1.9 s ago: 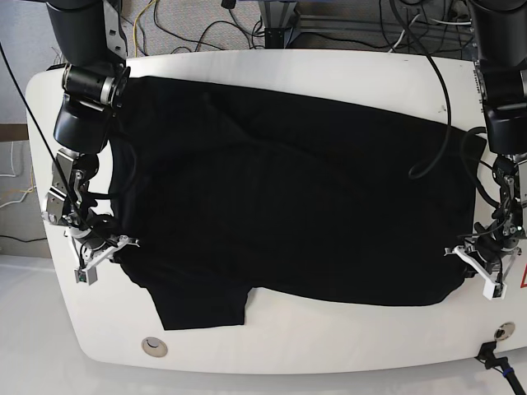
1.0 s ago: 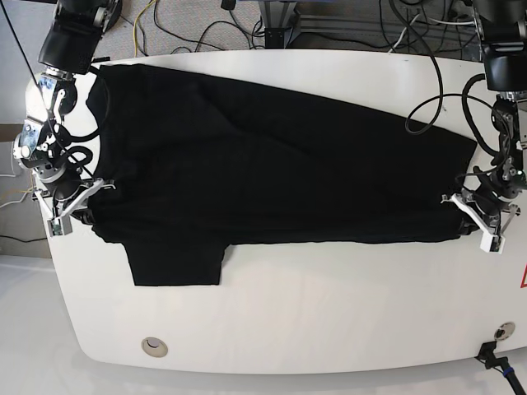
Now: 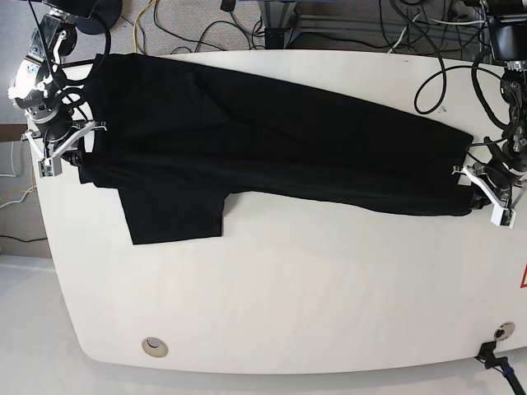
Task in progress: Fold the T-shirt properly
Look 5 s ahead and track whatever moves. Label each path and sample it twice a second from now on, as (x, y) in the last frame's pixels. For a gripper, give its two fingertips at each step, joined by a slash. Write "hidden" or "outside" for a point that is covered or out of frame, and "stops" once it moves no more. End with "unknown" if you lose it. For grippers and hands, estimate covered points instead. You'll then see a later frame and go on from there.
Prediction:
robot's left gripper: (473, 210)/(473, 210) (474, 204)/(469, 202) (479, 203)/(461, 198) (475, 200)/(457, 195) (473, 195)/(455, 190) (471, 194)/(453, 189) (473, 195)/(455, 190) (476, 194)/(458, 189) (477, 196)/(458, 191) (474, 193)/(455, 189) (473, 190)/(454, 185)
robot's right gripper: (80, 167)/(79, 167) (83, 161)/(80, 161) (82, 207)/(61, 207) (109, 245)/(92, 242) (151, 236)/(136, 236) (160, 230)/(143, 231) (156, 242)/(137, 244) (149, 233)/(133, 233) (143, 230)/(137, 229) (153, 230)/(152, 230) (172, 169)/(172, 169)

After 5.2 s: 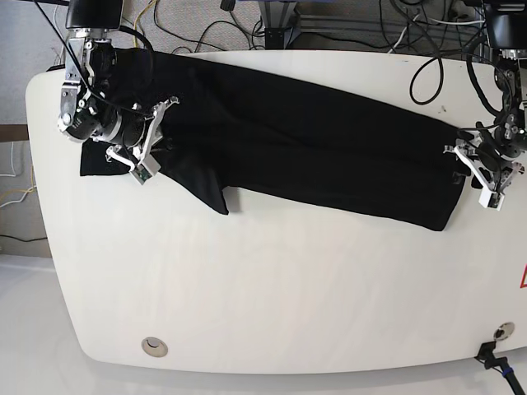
robot's left gripper: (472, 189)/(453, 184) (471, 187)/(452, 183) (475, 186)/(456, 181) (471, 182)/(452, 177) (469, 158)/(453, 155) (455, 142)/(443, 139) (452, 141)/(440, 138) (450, 144)/(441, 142) (445, 137)/(444, 137) (464, 147)/(451, 147) (520, 169)/(508, 170)
robot's right gripper: (177, 147)/(176, 148) (191, 128)/(190, 128) (194, 124)/(178, 137) (195, 151)/(180, 163) (172, 173)/(155, 184) (170, 169)/(154, 179) stops

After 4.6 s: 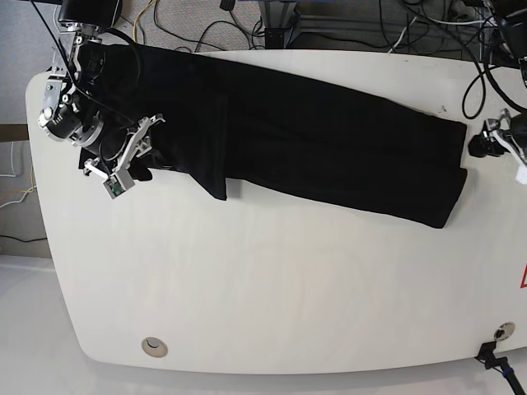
black T-shirt with sun print: (258, 132) (258, 132) (258, 132) (258, 132) (258, 132) (257, 132) (254, 135) (264, 144) (275, 150) (278, 151) (279, 152)
robot's left gripper: (479, 153)/(465, 153) (518, 170)/(506, 170) (508, 155)/(496, 155) (511, 167)/(498, 166) (511, 172)/(499, 170) (511, 171)/(498, 170) (511, 171)/(499, 170) (511, 169)/(498, 168) (515, 170)/(502, 169) stops
robot's right gripper: (169, 169)/(152, 179) (168, 169)/(151, 179) (171, 164)/(154, 174) (153, 172)/(134, 180) (141, 169)/(109, 181) (142, 161)/(112, 171) (136, 161)/(124, 165) (152, 180)/(147, 182) (153, 197)/(149, 199) (155, 215)/(134, 225) (179, 185)/(142, 206)

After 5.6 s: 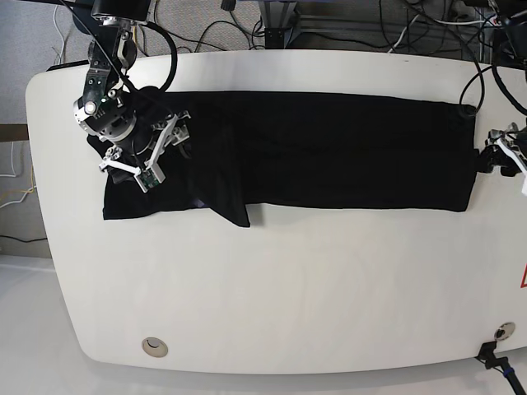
black T-shirt with sun print: (279, 153) (279, 153) (279, 152) (273, 153) (244, 154) (225, 153) (225, 154) (224, 154) (219, 155) stops
robot's left gripper: (504, 176)/(488, 173) (493, 151)/(467, 150) (459, 162)/(433, 159) (439, 167)/(437, 166) (357, 168)/(354, 166) (295, 166)/(290, 163) (267, 167)/(248, 145) (346, 178)/(324, 159) (341, 176)/(323, 165) stops
robot's right gripper: (188, 161)/(153, 179) (188, 161)/(152, 180) (188, 161)/(153, 180) (188, 161)/(152, 180) (189, 161)/(153, 180) (188, 161)/(153, 180) (189, 161)/(154, 180) (188, 169)/(152, 189) (121, 193)/(84, 196) (95, 175)/(69, 165) (124, 171)/(96, 163)

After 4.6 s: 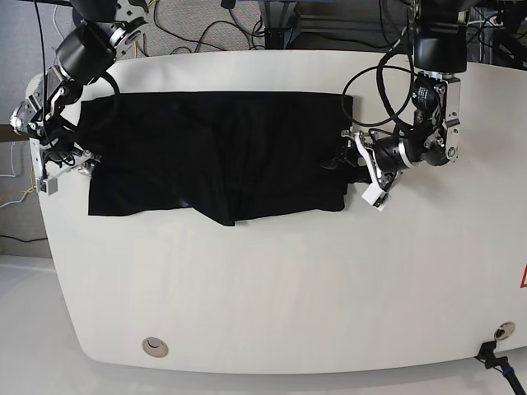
black T-shirt with sun print: (217, 155) (219, 153) (227, 147) (247, 149) (277, 154) (289, 152) (297, 148) (304, 145) (304, 144) (295, 147) (286, 150)
robot's left gripper: (343, 175)/(326, 164) (343, 175)/(326, 164) (343, 175)/(326, 164) (344, 174)/(326, 163) (343, 172)/(326, 162) (343, 172)/(326, 161) (359, 172)/(342, 160) (397, 202)/(378, 181) (314, 131)/(298, 108) (336, 161)/(320, 141) (345, 200)/(329, 179)
robot's right gripper: (102, 174)/(75, 165) (126, 168)/(99, 160) (123, 156)/(120, 155) (180, 158)/(176, 159) (271, 173)/(267, 175) (322, 168)/(319, 170) (362, 165)/(334, 193) (329, 191)/(298, 218) (310, 193)/(281, 214) (259, 193)/(256, 194) (256, 189)/(253, 191)

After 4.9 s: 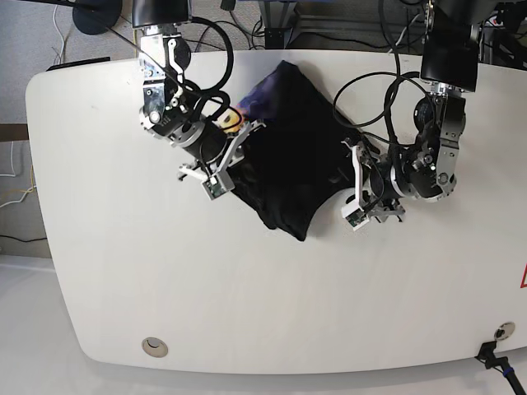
black T-shirt with sun print: (286, 150) (285, 151) (285, 151) (285, 151) (283, 151) (280, 149) (276, 158) (280, 155) stops
robot's left gripper: (348, 195)/(331, 175) (334, 150)/(319, 126) (333, 152)/(318, 127) (297, 136)/(283, 110) (300, 138)/(291, 123) (304, 134)/(300, 128) (319, 178)/(315, 172) (320, 181)/(315, 176) (338, 195)/(334, 189) (398, 153)/(392, 147) (404, 55)/(397, 51)
robot's right gripper: (258, 176)/(255, 178) (256, 208)/(253, 210) (270, 202)/(234, 223) (282, 211)/(274, 216) (263, 212)/(263, 212) (250, 192)/(250, 192) (227, 171)/(227, 171) (242, 150)/(242, 150) (242, 172)/(242, 172) (199, 161)/(199, 161) (197, 74)/(197, 74)

